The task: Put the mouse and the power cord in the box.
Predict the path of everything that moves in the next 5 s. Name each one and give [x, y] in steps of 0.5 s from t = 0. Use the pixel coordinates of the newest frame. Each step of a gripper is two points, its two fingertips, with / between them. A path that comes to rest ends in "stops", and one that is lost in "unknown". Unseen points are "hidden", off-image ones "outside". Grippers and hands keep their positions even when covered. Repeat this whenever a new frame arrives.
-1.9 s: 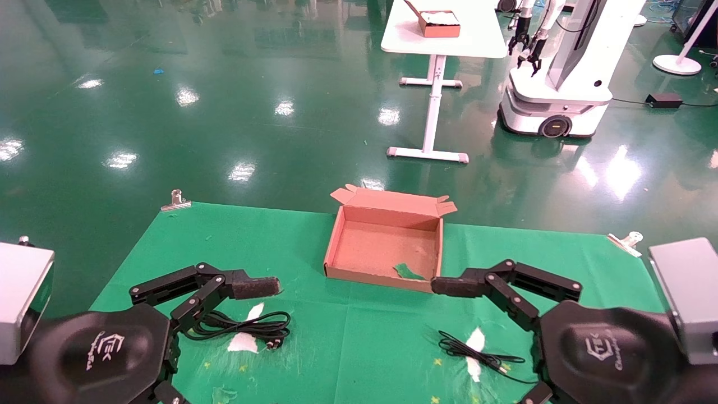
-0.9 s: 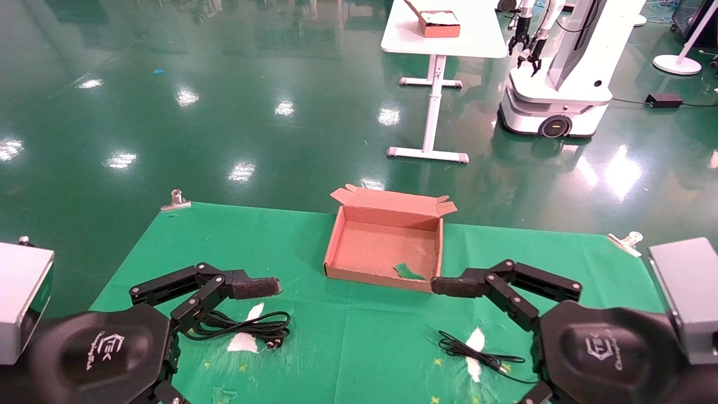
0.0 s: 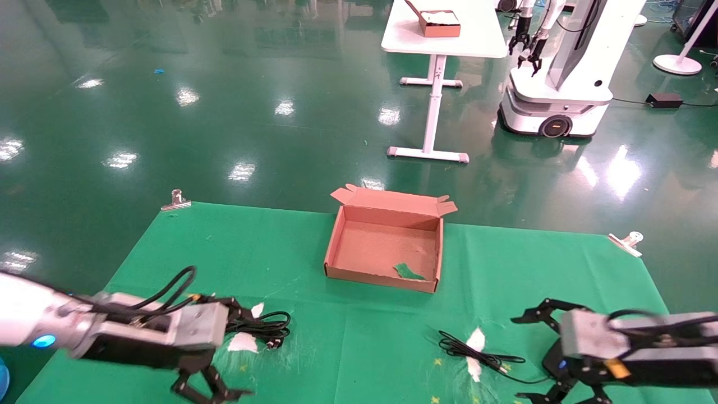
black coiled power cord: [239, 327] [239, 327] [239, 327] [239, 327] [240, 327] [244, 326] [243, 312] [241, 236] [264, 116] [268, 108] [288, 144]
black wired mouse: [558, 359] [558, 359] [558, 359] [558, 359] [558, 359] [558, 359] [556, 352] [529, 314] [423, 254] [388, 243] [390, 244]
robot's left gripper: [255, 376]/[262, 322] [236, 347]/[245, 304] [230, 344]/[240, 301] [230, 341]/[239, 301] [234, 336]/[241, 307] [238, 328]/[240, 316] [236, 317]/[236, 312] [254, 230]/[253, 226] [274, 98]/[271, 95] [271, 115]/[268, 112] [288, 150]/[286, 147]
robot's right gripper: [505, 372]/[504, 317] [495, 363]/[489, 316] [488, 361]/[483, 316] [486, 358]/[481, 316] [482, 351]/[479, 323] [480, 342]/[479, 332] [480, 326]/[479, 323] [492, 235]/[493, 232] [417, 166]/[418, 163] [407, 219]/[407, 217] [411, 224]/[413, 220]

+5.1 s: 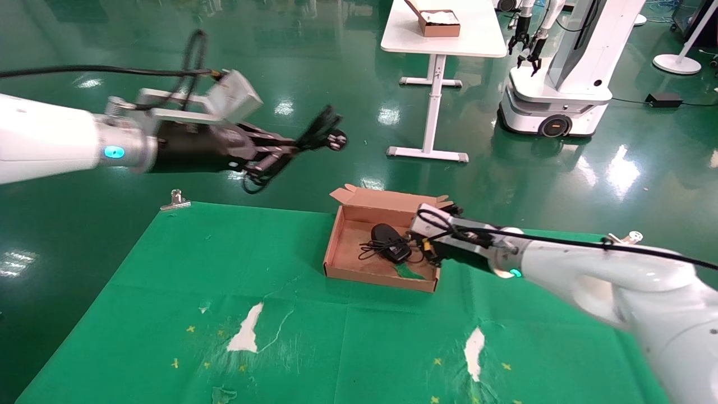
black coiled power cord: [293, 149] [367, 162] [379, 211] [386, 242] [389, 255] stops
robot's left gripper: [300, 153]/[298, 150] [362, 173]/[360, 170] [382, 205]/[379, 203] [389, 210]/[384, 204] [393, 230]/[378, 216] [381, 254]/[359, 226] [348, 283]/[327, 238] [295, 354]/[287, 275] outside/[265, 310] outside/[269, 303] [271, 401]/[270, 301]
robot's right gripper: [417, 220]/[420, 215] [480, 166]/[491, 146] [537, 143]/[558, 100] [546, 153]/[570, 103] [526, 159]/[552, 109] [497, 181]/[524, 130] [469, 230]/[491, 172] [443, 335]/[454, 253] [435, 403]/[439, 301] [437, 392]/[442, 293] [438, 388]/[443, 291]

